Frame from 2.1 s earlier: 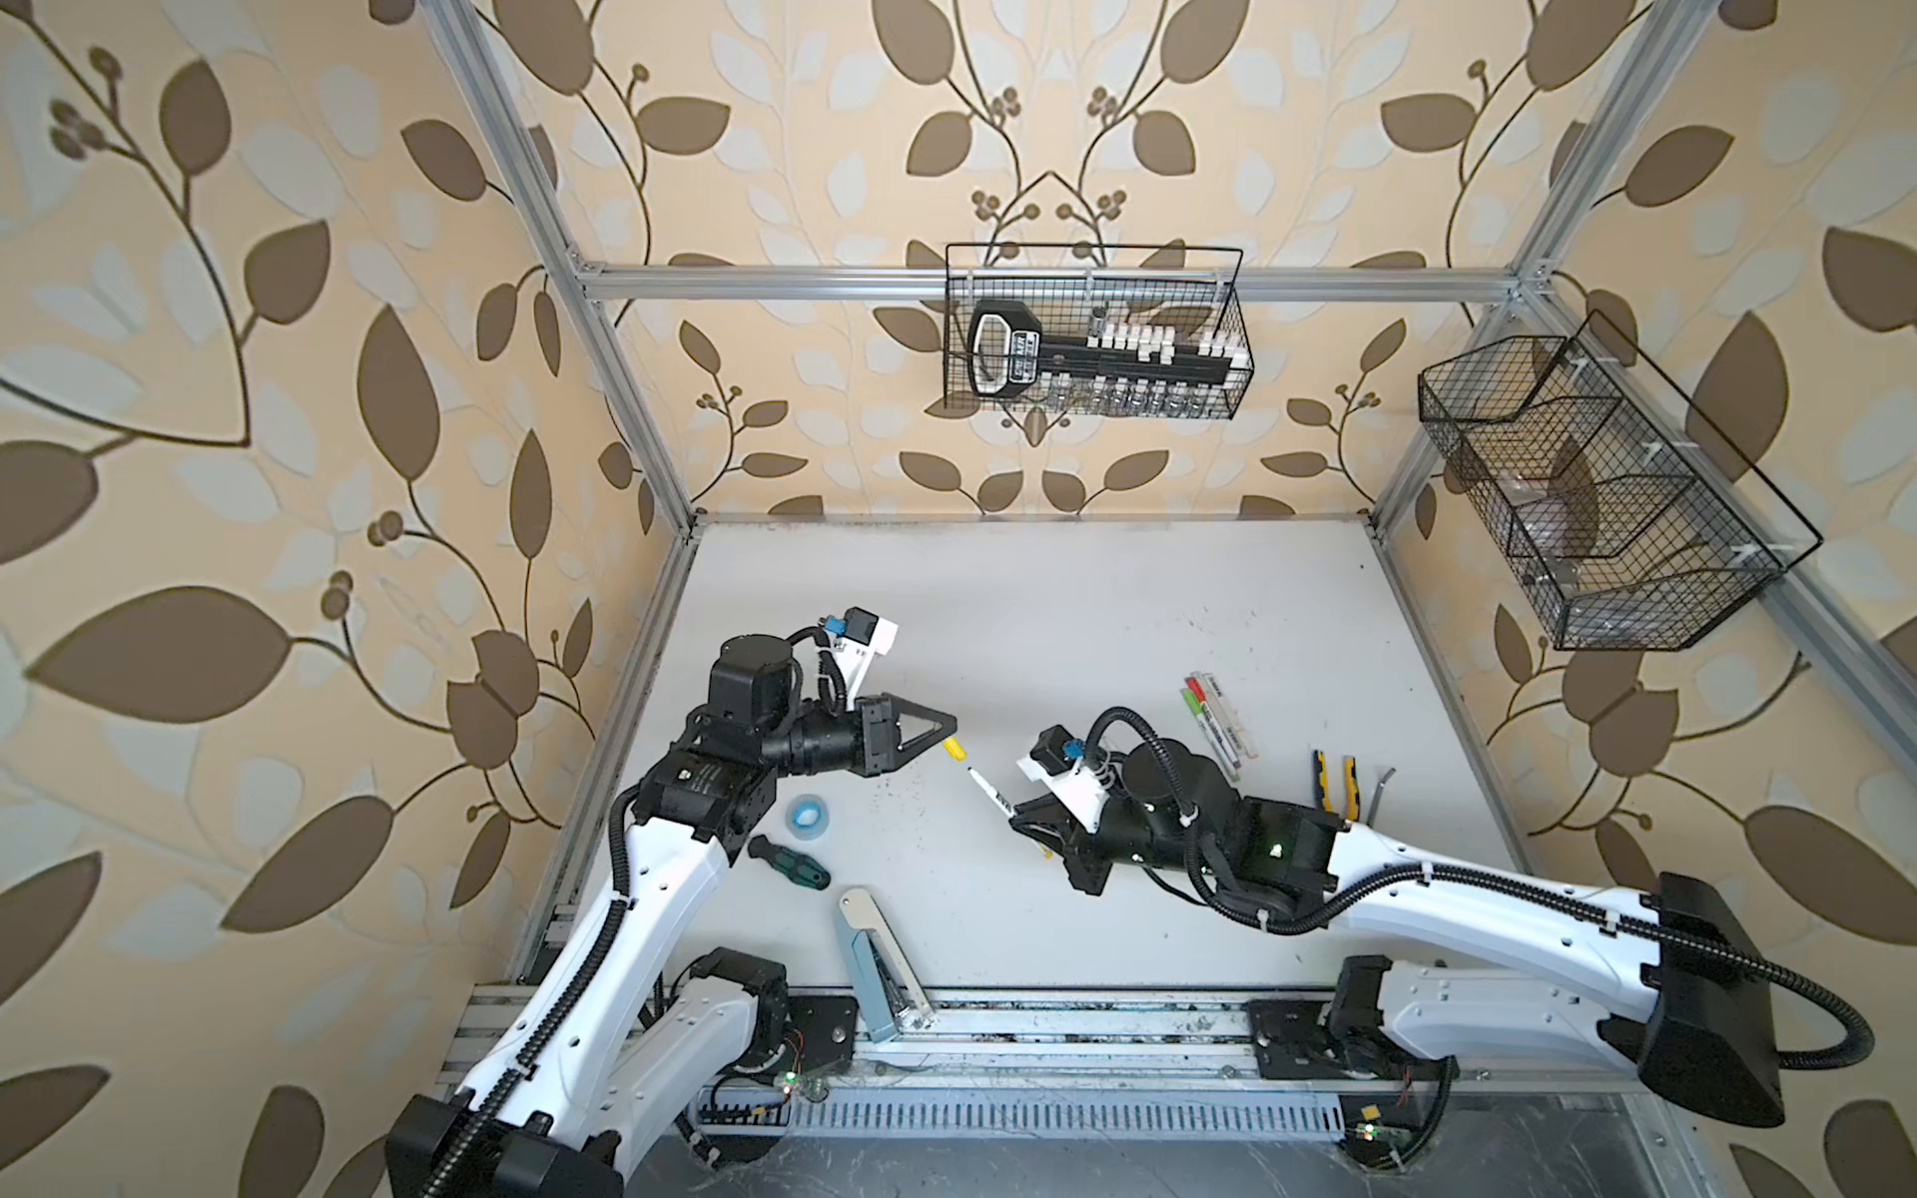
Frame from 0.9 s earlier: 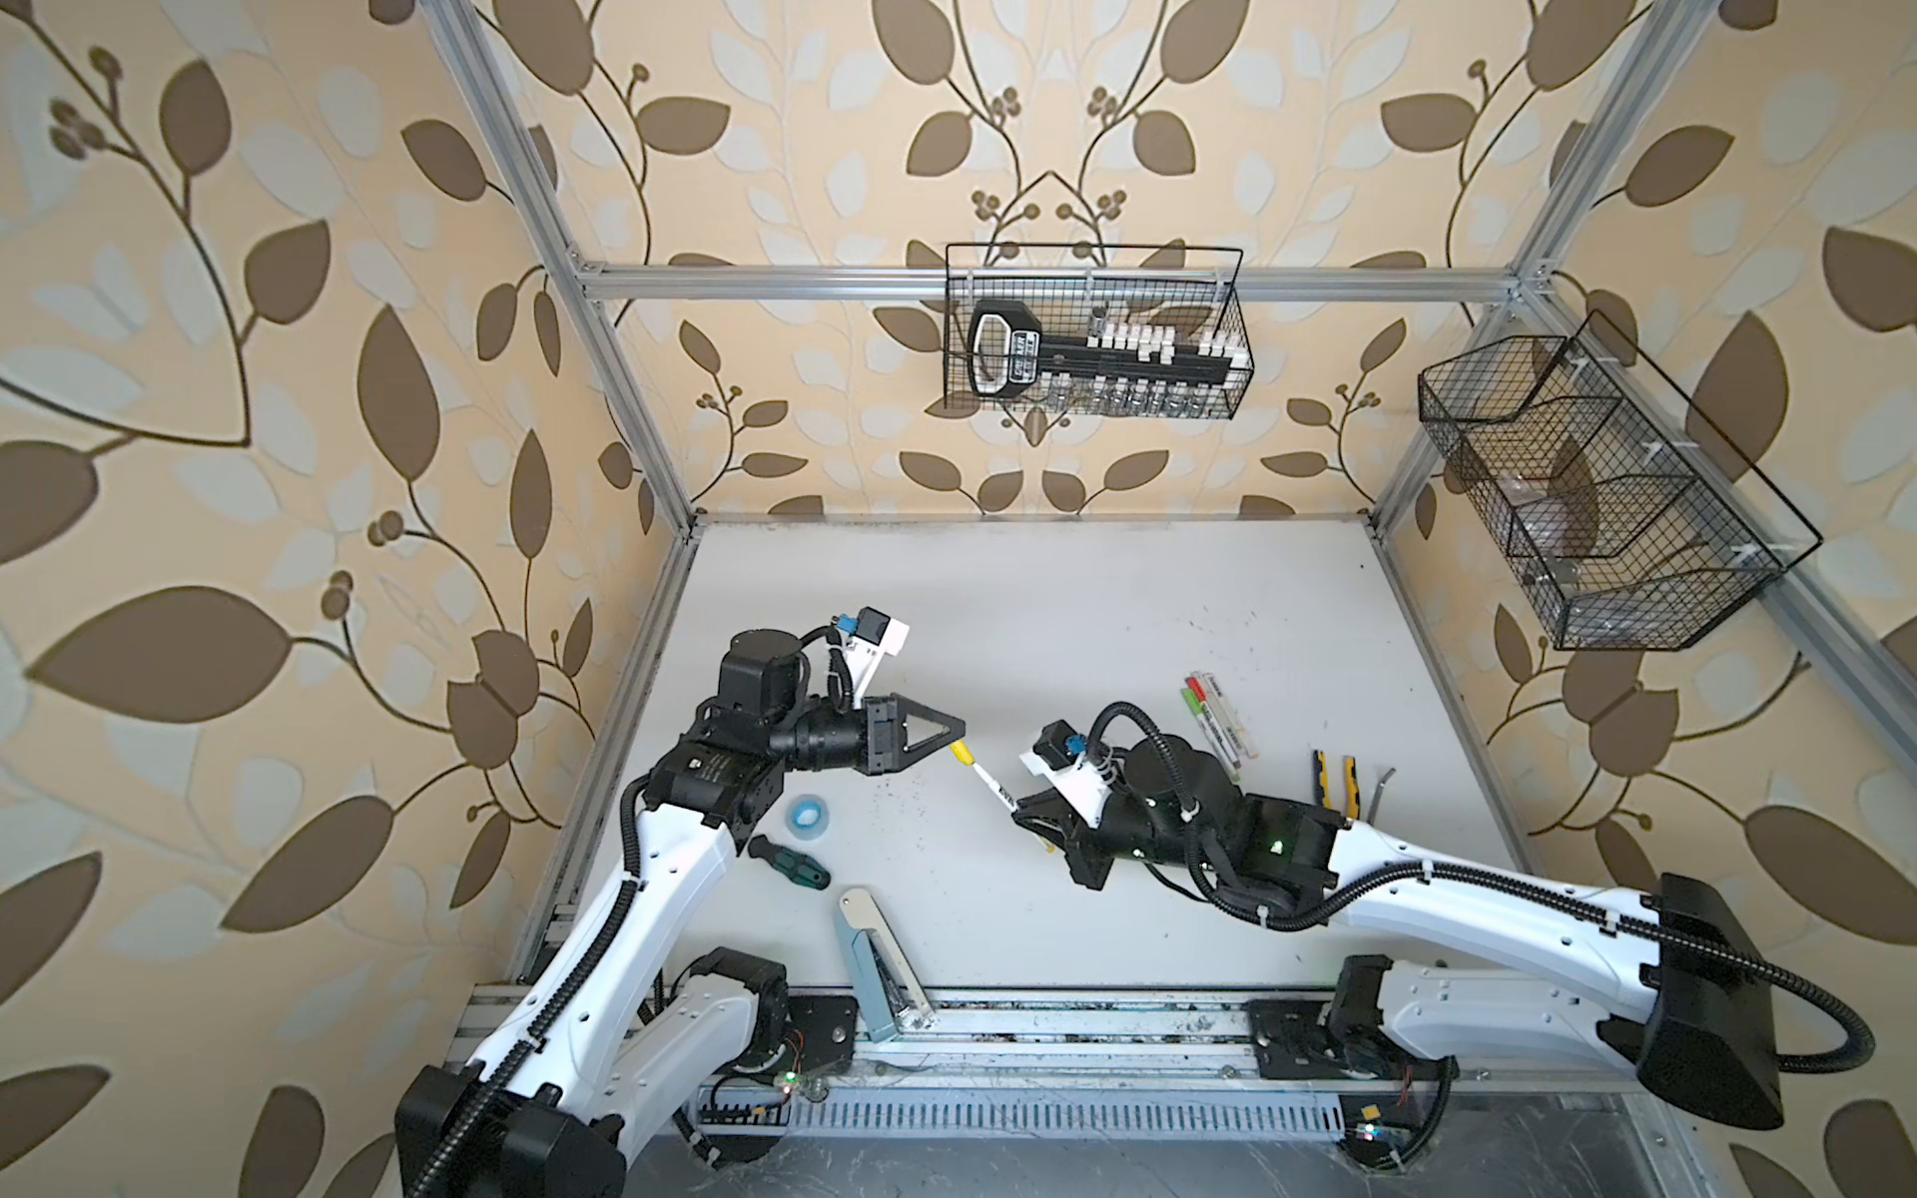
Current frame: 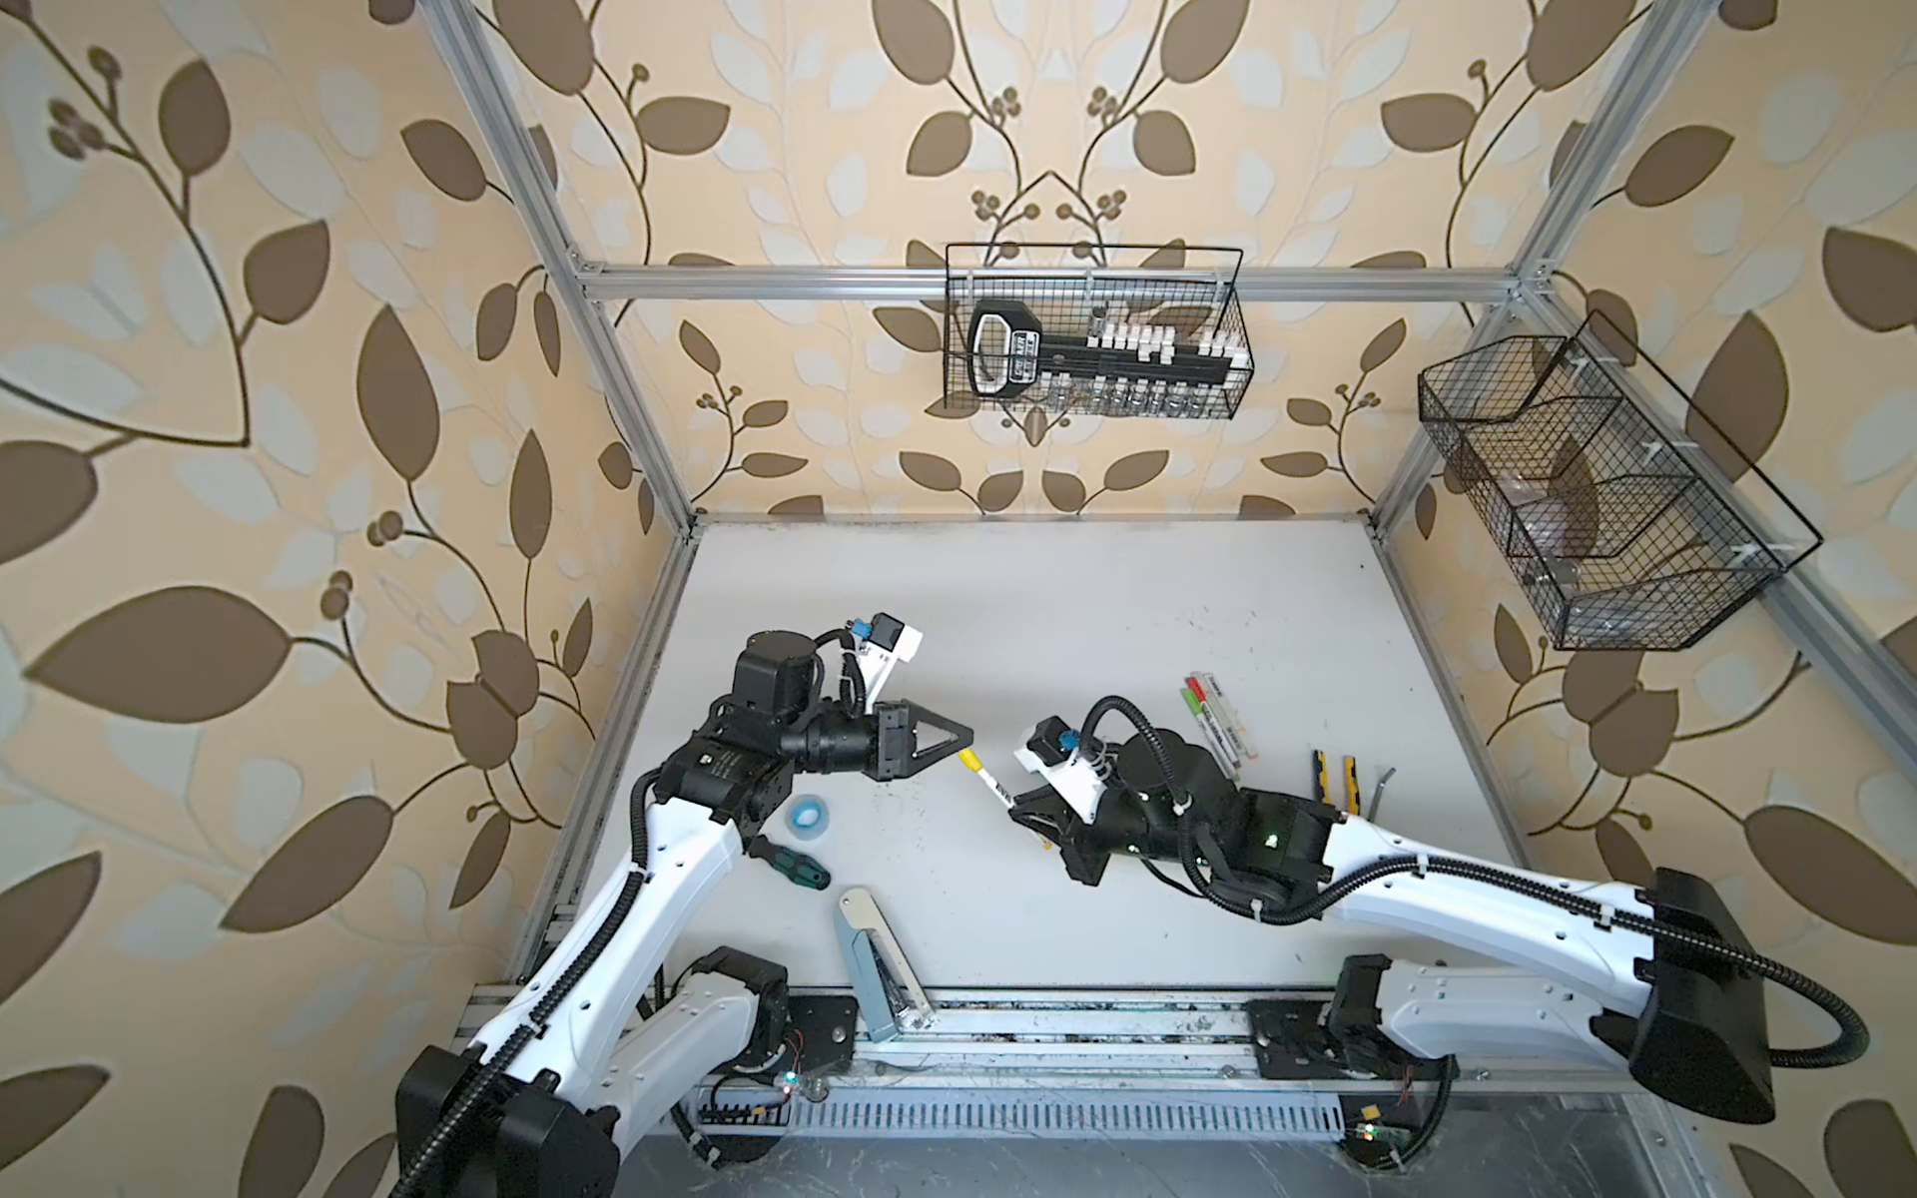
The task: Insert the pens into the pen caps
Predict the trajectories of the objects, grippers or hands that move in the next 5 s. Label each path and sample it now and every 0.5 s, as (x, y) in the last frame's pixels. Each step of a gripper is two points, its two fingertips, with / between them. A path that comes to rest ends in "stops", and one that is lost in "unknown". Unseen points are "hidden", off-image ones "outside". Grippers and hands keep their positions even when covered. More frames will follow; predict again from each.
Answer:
white pen with yellow end: (1012, 806) (995, 791) (988, 788) (986, 785) (986, 785) (989, 783) (997, 782) (994, 770) (1015, 792) (1099, 785) (1207, 755)
robot's left gripper: (968, 736)/(971, 737) (970, 745)/(979, 747) (970, 746)/(974, 748) (958, 741)/(977, 746) (942, 716)/(949, 718) (945, 715)/(949, 715) (963, 723)/(967, 725) (966, 696)/(970, 699) (969, 735)/(979, 745) (942, 726)/(978, 743) (939, 724)/(976, 740)
robot's right gripper: (1013, 811)/(1014, 808) (988, 786)/(990, 783) (972, 788)/(980, 775) (964, 783)/(968, 778) (963, 785)/(967, 780) (960, 780)/(964, 775) (973, 779)/(977, 773) (959, 752)/(962, 746) (974, 802)/(977, 796) (1109, 761)/(1113, 759) (1178, 743)/(1184, 741)

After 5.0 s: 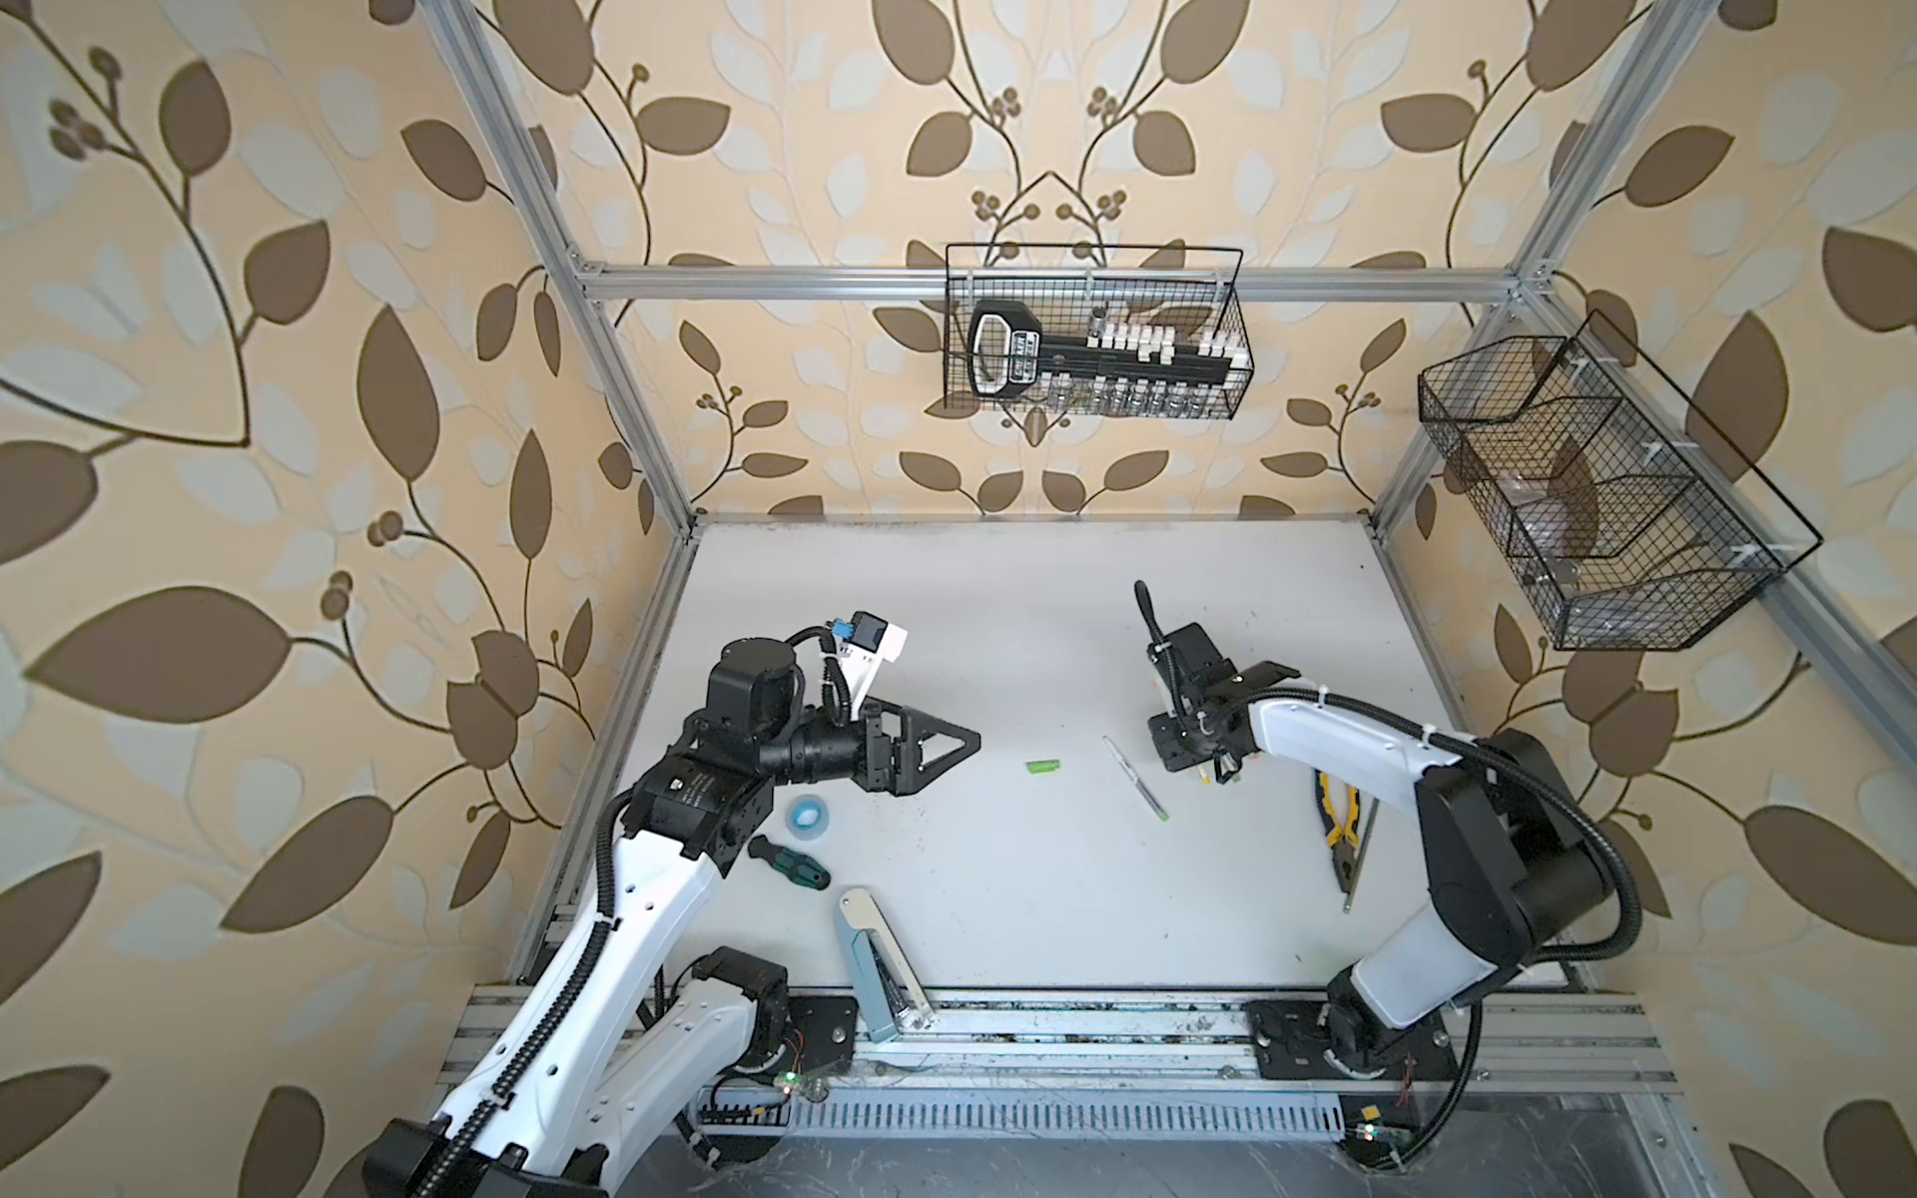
robot's right gripper: (1178, 743)/(1184, 741) (1191, 756)/(1204, 750) (1156, 749)/(1190, 732) (1039, 786)/(1094, 750) (995, 769)/(1047, 741) (985, 812)/(1038, 778) (1007, 812)/(1065, 778) (1122, 774)/(1165, 761) (1140, 789)/(1174, 778) (1128, 782)/(1145, 776) (1093, 797)/(1097, 796)

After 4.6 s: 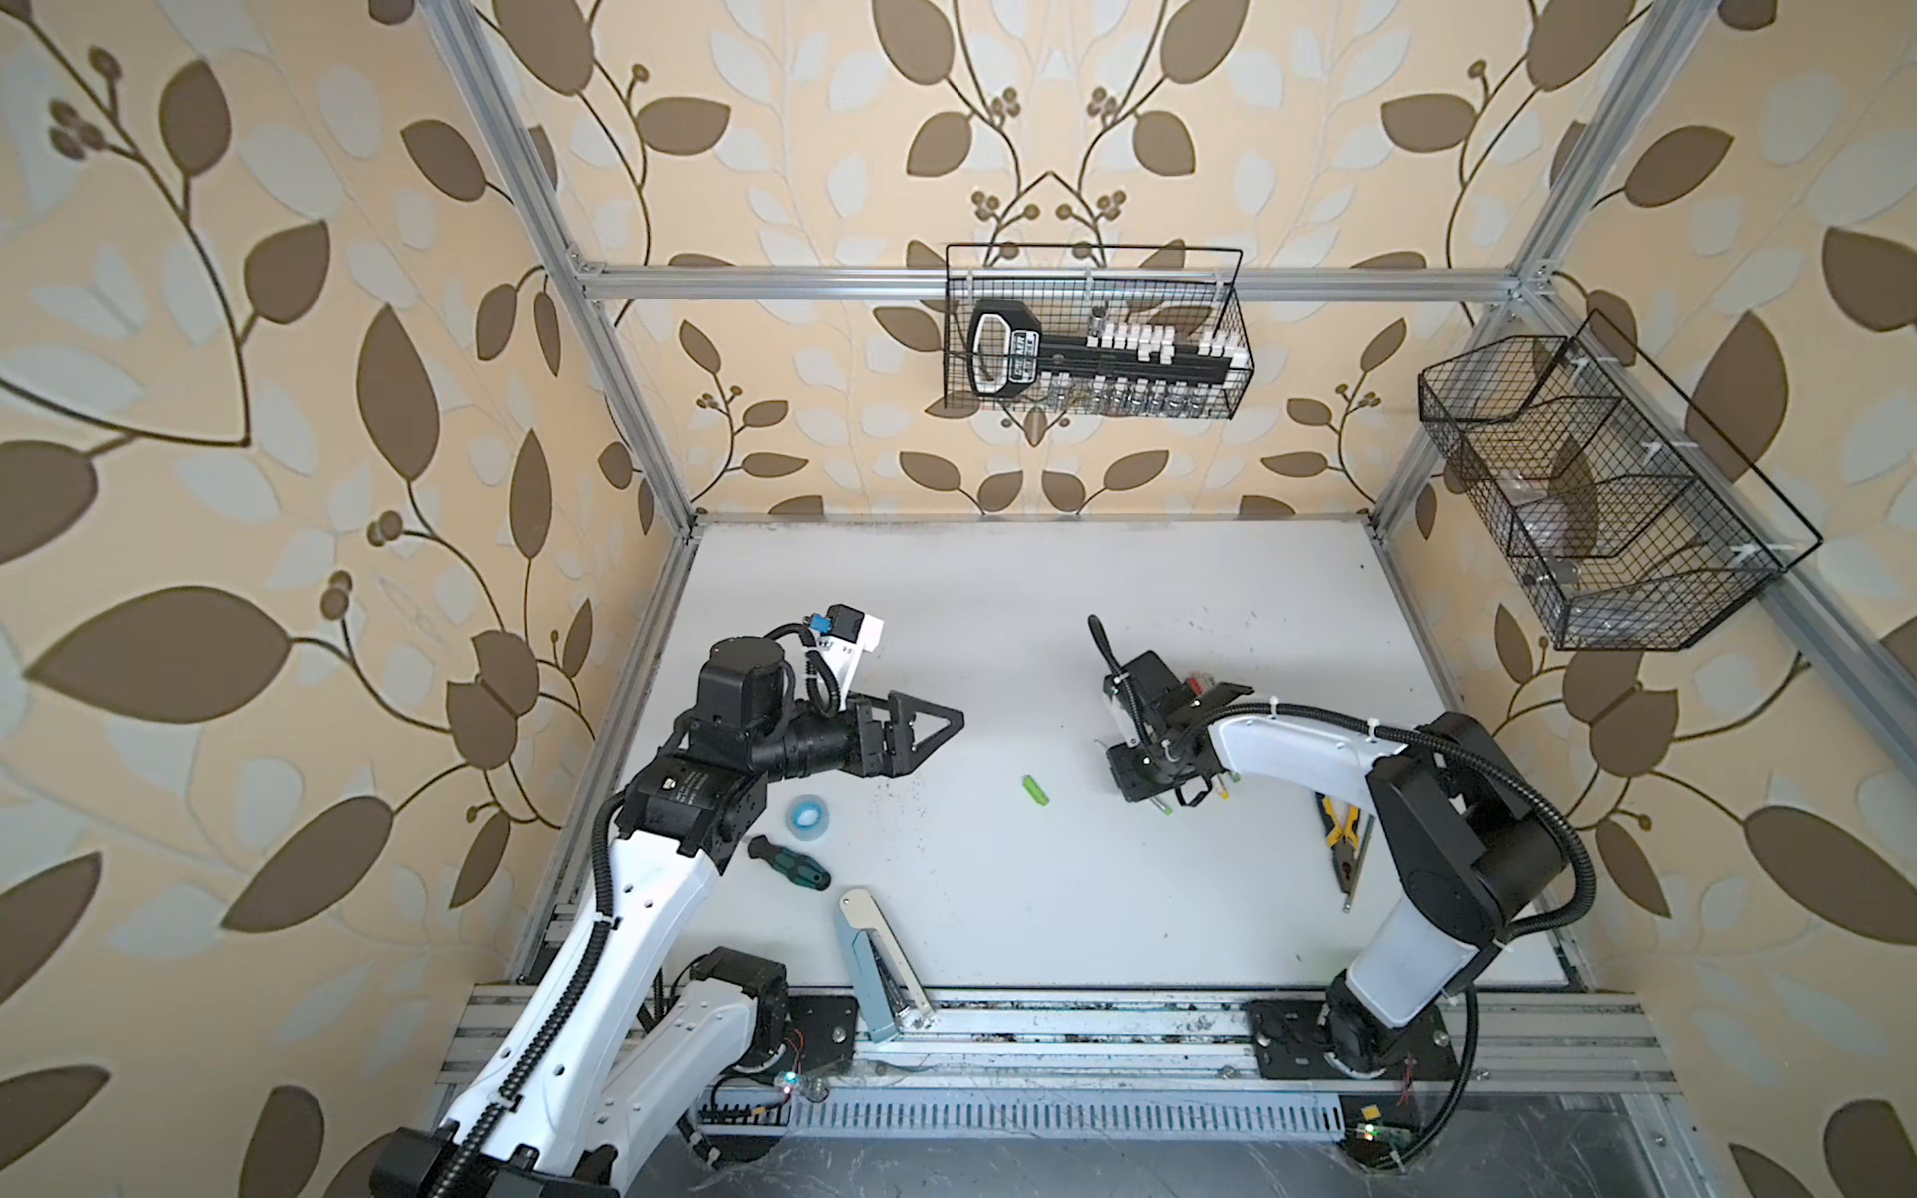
white pen with green end: (1138, 779) (1127, 794) (1115, 810) (1122, 840) (1132, 861) (1134, 867) (1125, 872) (1101, 875) (1063, 864) (1016, 848) (999, 838)
green pen cap: (1036, 791) (1036, 791) (1036, 791) (1036, 791) (1039, 794) (1040, 798) (1034, 802) (1021, 806) (1001, 794) (984, 770) (979, 758)
robot's left gripper: (914, 712)/(960, 718) (916, 733)/(971, 719) (965, 784)/(1010, 771) (1012, 774)/(1047, 768) (1030, 782)/(1057, 782) (1032, 789)/(1050, 789) (1033, 792)/(1043, 792) (1021, 799)/(1028, 800) (995, 773)/(1001, 772) (972, 738)/(978, 737) (979, 736)/(983, 735)
robot's right gripper: (1125, 781)/(1138, 777) (1091, 804)/(1095, 803) (1110, 828)/(1113, 827) (1118, 856)/(1121, 855) (1136, 881)/(1138, 879) (1139, 883)/(1142, 881) (1131, 887)/(1133, 885) (1103, 888)/(1106, 886) (1064, 883)/(1066, 881) (1011, 855)/(1013, 854) (994, 841)/(996, 839)

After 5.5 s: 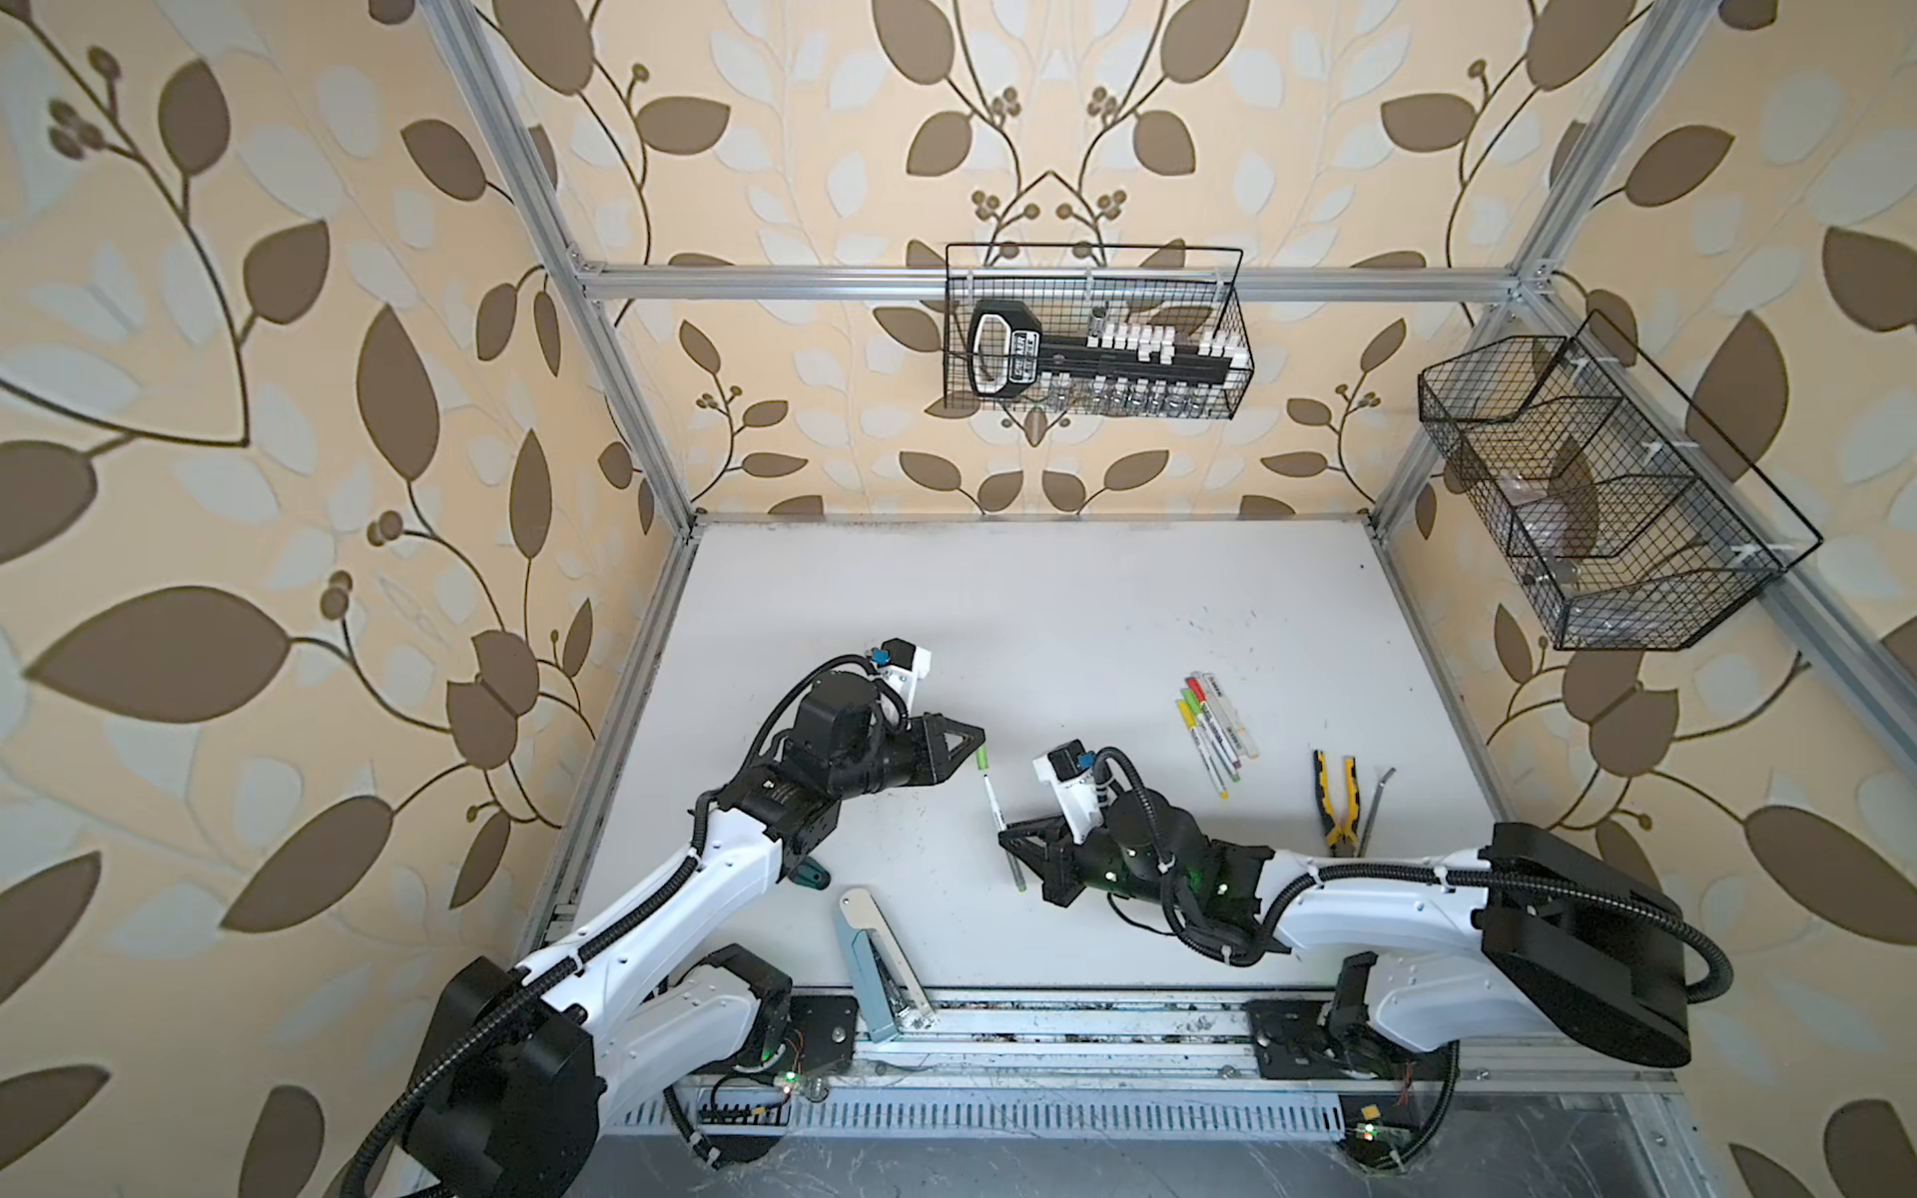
white pen with green end: (1000, 833) (1003, 828) (1003, 827) (1003, 827) (1004, 822) (1006, 810) (1004, 791) (1017, 767) (1038, 750) stops
green pen cap: (982, 755) (986, 755) (986, 756) (986, 758) (987, 757) (991, 753) (991, 734) (1008, 710) (1036, 693) stops
robot's left gripper: (976, 734)/(980, 734) (980, 736)/(984, 735) (981, 733)/(984, 733) (978, 736)/(982, 736) (981, 736)/(984, 736) (984, 735)/(988, 735) (991, 733)/(994, 733) (973, 745)/(1015, 750) (1014, 770)/(1047, 788) (1036, 774)/(1050, 787) (1051, 789)/(1052, 791)
robot's right gripper: (1003, 837)/(1005, 836) (1004, 833)/(1005, 831) (1005, 830)/(1006, 829) (1004, 831)/(1006, 830) (1006, 827)/(1008, 826) (1005, 813)/(1007, 812) (1008, 798)/(1010, 796) (1006, 775)/(1008, 773) (1045, 741)/(1046, 740) (1040, 756)/(1041, 755) (1034, 763)/(1035, 762)

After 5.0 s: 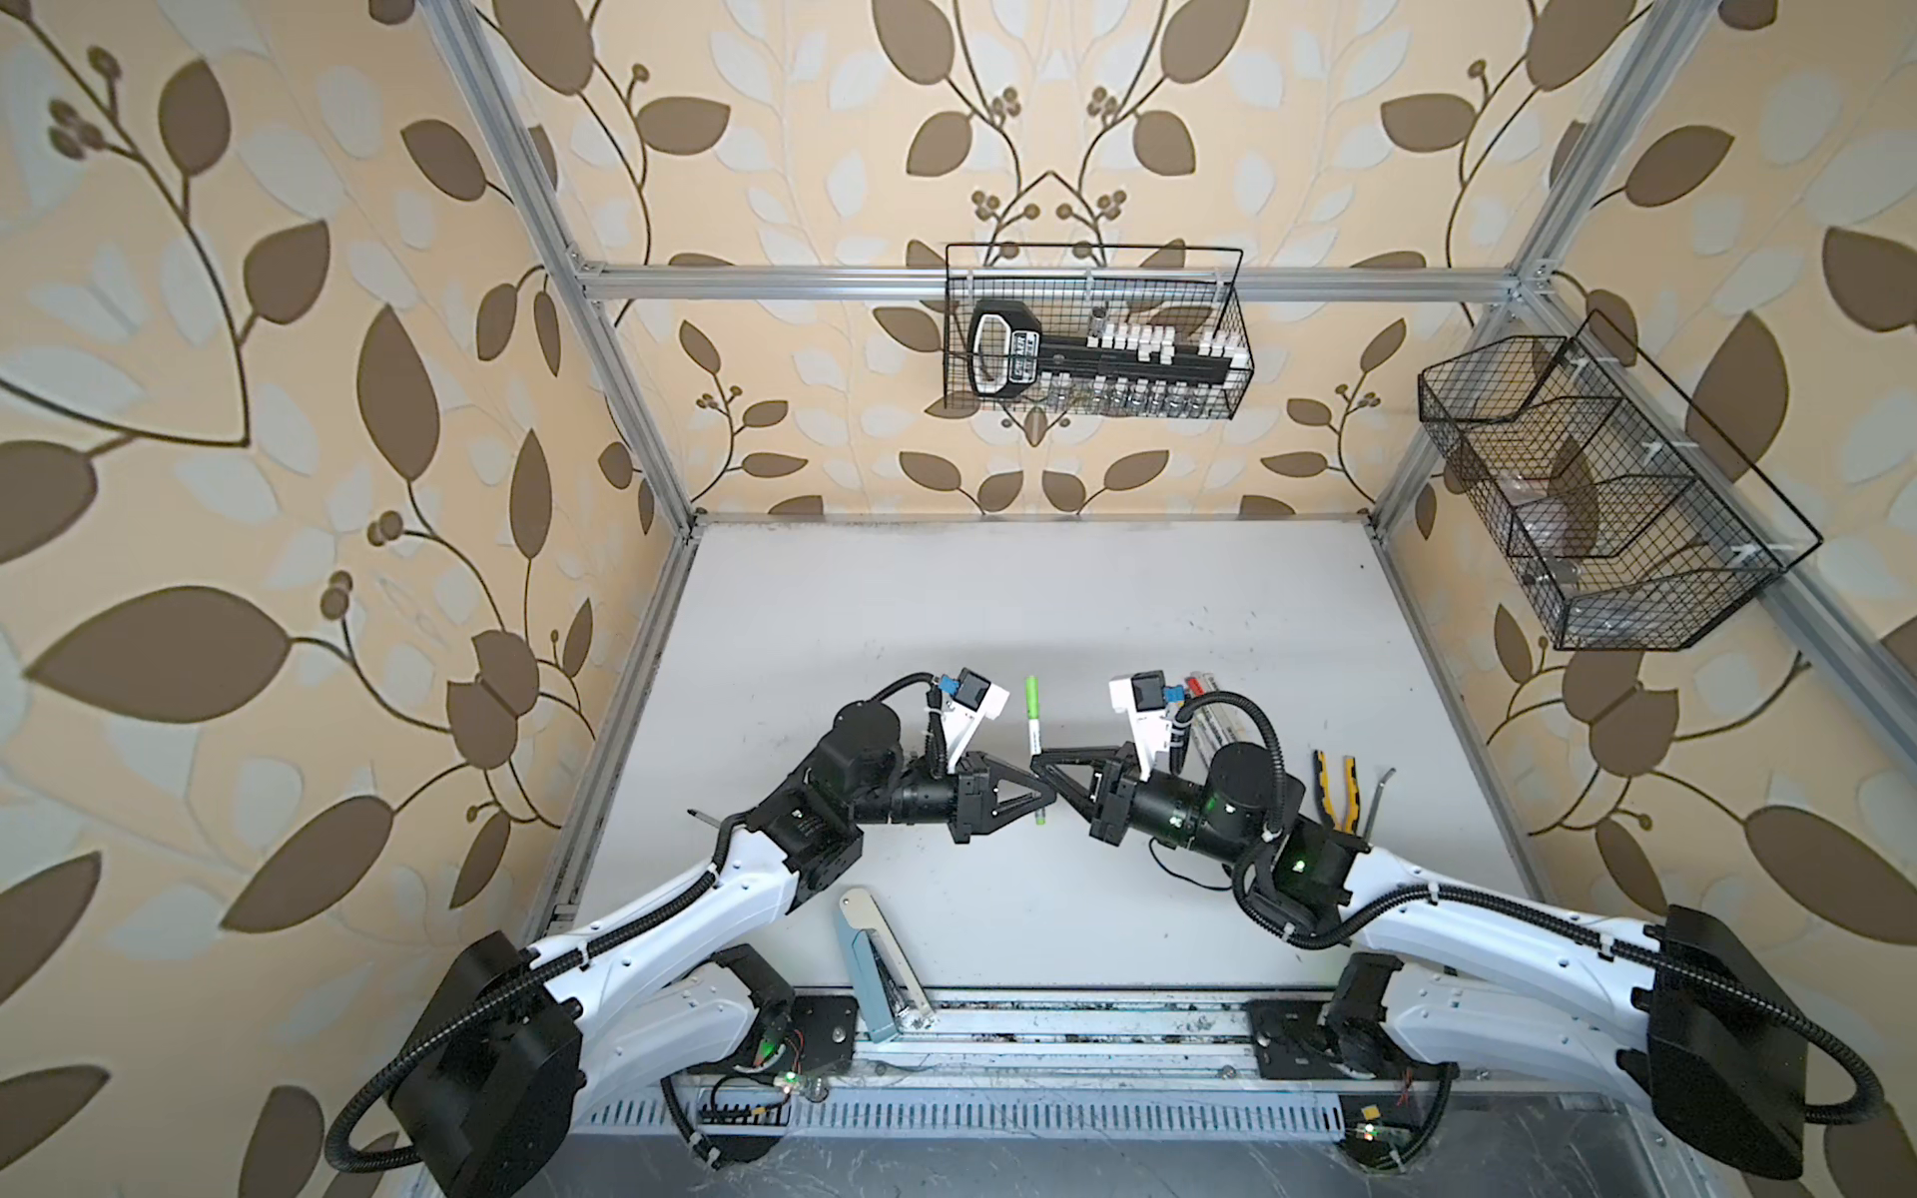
white pen with green end: (1036, 761) (1042, 780) (1028, 789) (1023, 792) (1021, 794) (1020, 804) (1019, 815) (1027, 819) (1043, 820) (1090, 830) (1112, 789)
green pen cap: (1033, 698) (1047, 723) (1038, 732) (1035, 735) (1033, 737) (1031, 748) (1028, 760) (1040, 764) (1060, 764) (1098, 779) (1108, 743)
robot's left gripper: (1051, 789)/(1052, 791) (1049, 809)/(1052, 812) (1032, 818)/(1037, 821) (1027, 817)/(1031, 820) (1027, 816)/(1031, 819) (1019, 818)/(1024, 821) (1020, 837)/(1025, 841) (1028, 846)/(1032, 851) (1037, 832)/(1040, 837) (1007, 725)/(1054, 782) (887, 712)/(965, 746)
robot's right gripper: (1034, 763)/(1035, 761) (1056, 744)/(1073, 735) (1058, 720)/(1079, 716) (1032, 730)/(1053, 726) (1030, 732)/(1042, 730) (1019, 738)/(1022, 737) (1021, 764)/(1024, 762) (1023, 778)/(1025, 776) (1055, 762)/(1056, 760) (1100, 776)/(1102, 775) (1104, 738)/(1108, 738)

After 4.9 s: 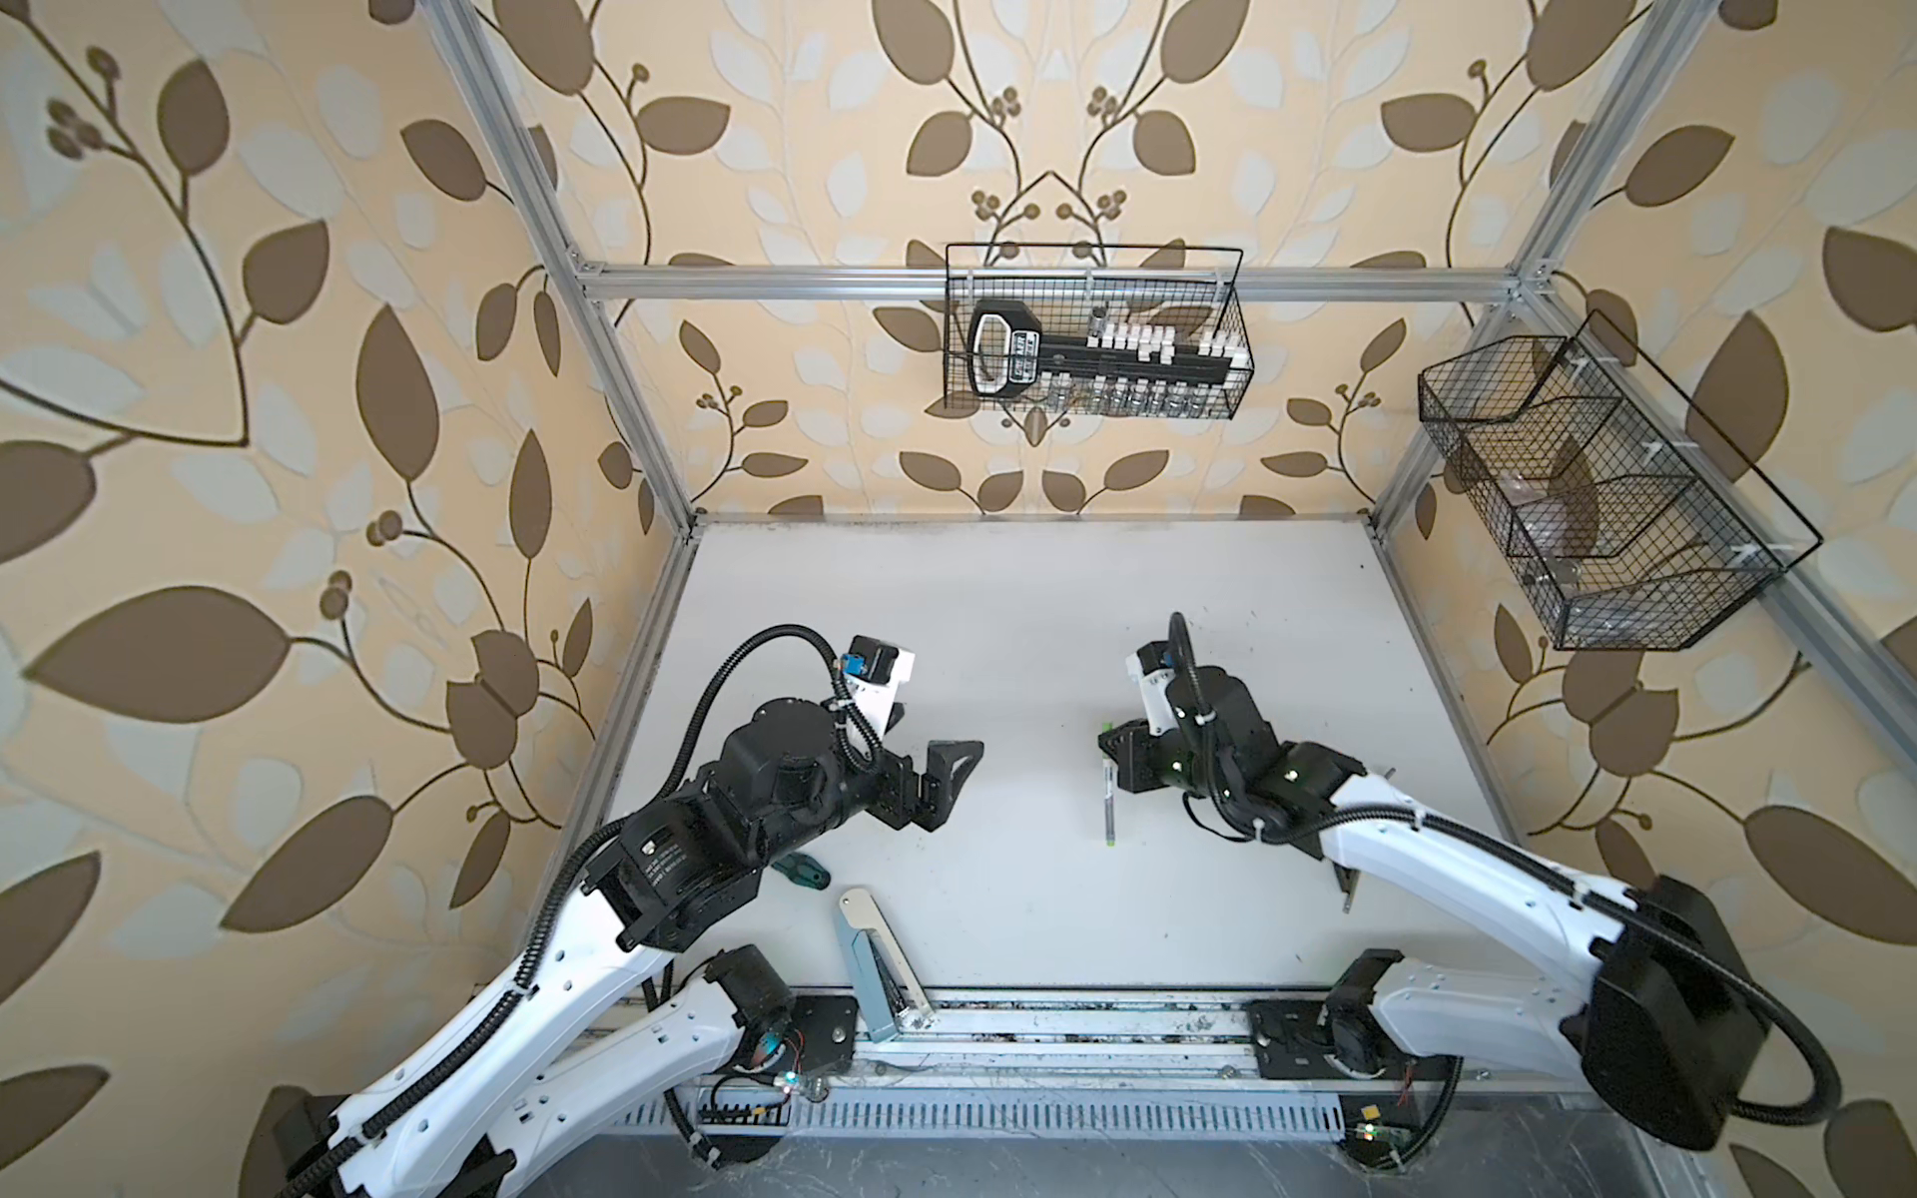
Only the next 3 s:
white pen with green end: (1108, 791) (1150, 782) (1180, 779) stops
green pen cap: (1108, 743) hidden hidden hidden (1165, 734) stops
robot's left gripper: (904, 711)/(979, 748) (851, 720)/(935, 747) (858, 720)/(941, 747) (823, 717)/(906, 735) (734, 723)/(814, 716) stops
robot's right gripper: (1103, 740)/(1107, 740) (1133, 736)/(1137, 735) (1160, 736)/(1192, 726) (1155, 724)/(1217, 707) (1198, 717)/(1271, 704) (1214, 698)/(1293, 689) (1260, 698)/(1337, 703)

